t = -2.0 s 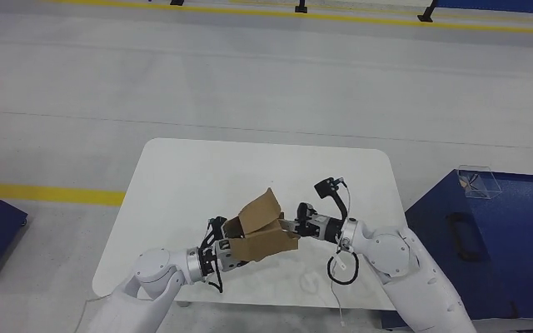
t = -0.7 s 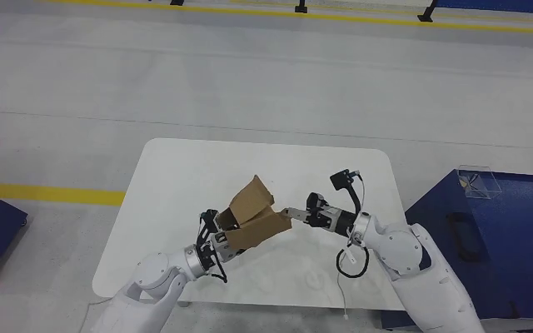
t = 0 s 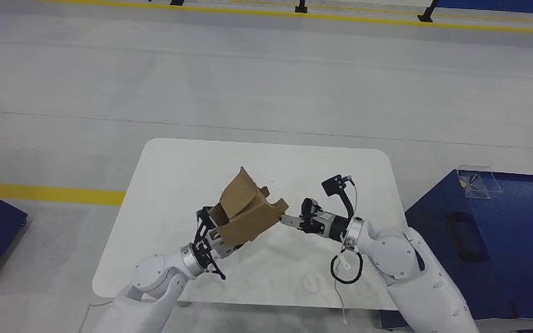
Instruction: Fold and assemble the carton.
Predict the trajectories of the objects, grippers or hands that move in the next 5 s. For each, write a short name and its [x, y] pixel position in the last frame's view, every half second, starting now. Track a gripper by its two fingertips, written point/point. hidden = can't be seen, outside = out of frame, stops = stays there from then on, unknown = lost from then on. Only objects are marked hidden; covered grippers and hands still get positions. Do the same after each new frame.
brown cardboard carton: [247, 211] [244, 215] [247, 218] [256, 226] [260, 232] [260, 231] [261, 229] stops
robot's left gripper: [258, 220]/[258, 219] [261, 225]/[261, 225] [263, 228]/[262, 228] [266, 234]/[266, 233] [269, 239]/[269, 239] [269, 235]/[268, 235] stops
robot's right gripper: [281, 219]/[303, 206] [275, 220]/[297, 205] [276, 222]/[296, 205] [282, 213]/[302, 198] [273, 219]/[295, 203] [273, 218]/[293, 203] [293, 197]/[319, 185] [280, 204]/[312, 188] [284, 202]/[315, 186] [276, 210]/[310, 188] [273, 214]/[307, 191]

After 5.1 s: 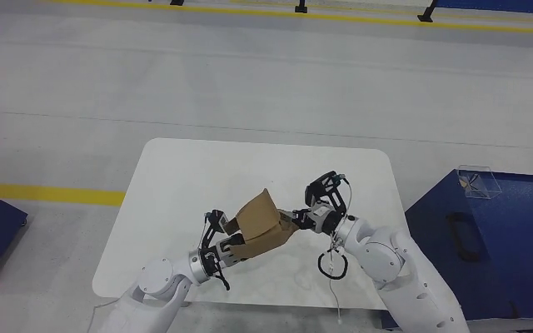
brown cardboard carton: [261, 226] [255, 221] [253, 215] [254, 216] [255, 217] stops
robot's left gripper: [268, 234]/[268, 234] [263, 227]/[263, 226] [262, 220]/[262, 220] [263, 223]/[263, 223] [265, 224]/[264, 224] stops
robot's right gripper: [275, 213]/[307, 191] [296, 201]/[328, 184] [285, 222]/[320, 200] [278, 218]/[314, 197] [278, 214]/[312, 194] [294, 193]/[334, 178] [280, 196]/[323, 176] [263, 209]/[305, 184] [265, 207]/[307, 183] [306, 192]/[345, 181] [284, 222]/[315, 208]

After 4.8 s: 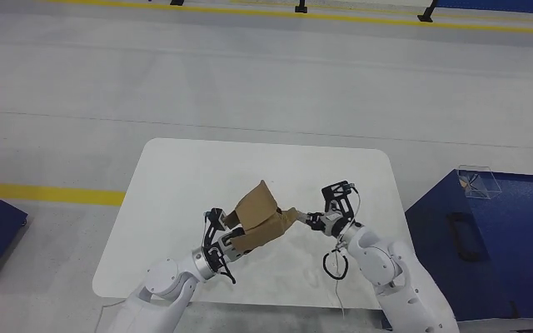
robot's right gripper: [292, 213]/[328, 201] [286, 221]/[311, 207] [289, 214]/[312, 200] [283, 212]/[306, 198] [277, 214]/[301, 199] [279, 206]/[302, 194] [288, 209]/[314, 206] [286, 216]/[302, 213] [290, 208]/[305, 206] [291, 204]/[310, 204] [285, 209]/[304, 208]

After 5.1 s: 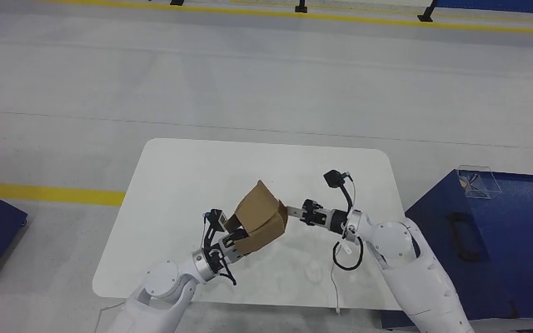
robot's right gripper: [285, 210]/[303, 208] [282, 211]/[300, 208] [278, 209]/[298, 205] [275, 210]/[296, 205] [271, 211]/[294, 205] [281, 209]/[303, 206] [275, 214]/[297, 209] [277, 212]/[297, 208] [340, 179]/[359, 180] [349, 178]/[364, 179] [349, 178]/[364, 179]

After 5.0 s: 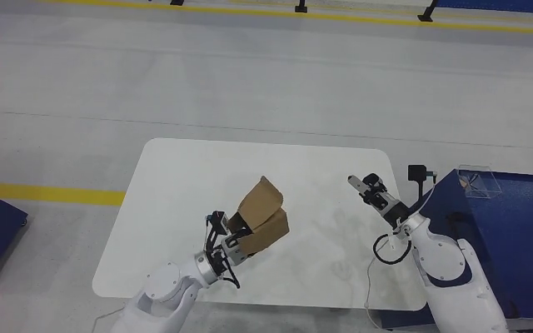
brown cardboard carton: [260, 219] [263, 228] [262, 236] [261, 244] [260, 247] stops
robot's left gripper: [272, 227]/[272, 227] [280, 250]/[280, 249] [260, 265]/[260, 264] [273, 265]/[267, 259] [291, 271]/[258, 226] [279, 269]/[251, 219] [279, 268]/[250, 218] [233, 279]/[242, 230] [236, 287]/[252, 240] [234, 291]/[253, 245] [235, 293]/[255, 249]
robot's right gripper: [349, 178]/[364, 179] [349, 178]/[364, 179] [349, 178]/[364, 179] [349, 178]/[364, 179] [349, 178]/[364, 179] [349, 178]/[364, 179] [352, 175]/[368, 178] [298, 214]/[327, 210] [275, 231]/[305, 224] [265, 245]/[296, 232] [265, 242]/[295, 230]

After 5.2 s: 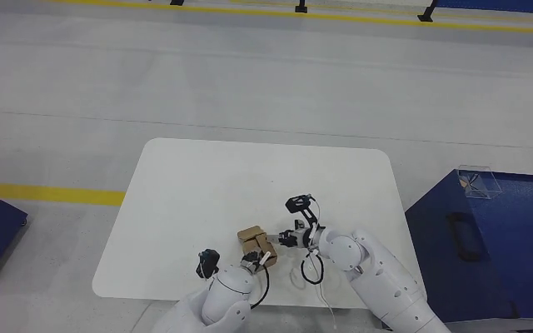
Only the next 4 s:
brown cardboard carton: [258, 249] [258, 249] [258, 249] [258, 249] [251, 241] [246, 235] stops
robot's left gripper: [239, 290]/[259, 245] [241, 273]/[256, 227] [241, 273]/[256, 227] [241, 273]/[256, 227] [241, 273]/[256, 227] [241, 273]/[256, 227] [241, 273]/[256, 227] [241, 273]/[256, 227] [234, 265]/[234, 228]
robot's right gripper: [266, 238]/[297, 227] [282, 211]/[309, 208] [289, 237]/[318, 216] [281, 267]/[304, 238] [270, 246]/[300, 223] [265, 227]/[297, 213] [280, 208]/[313, 200] [280, 207]/[313, 199] [267, 213]/[304, 200]

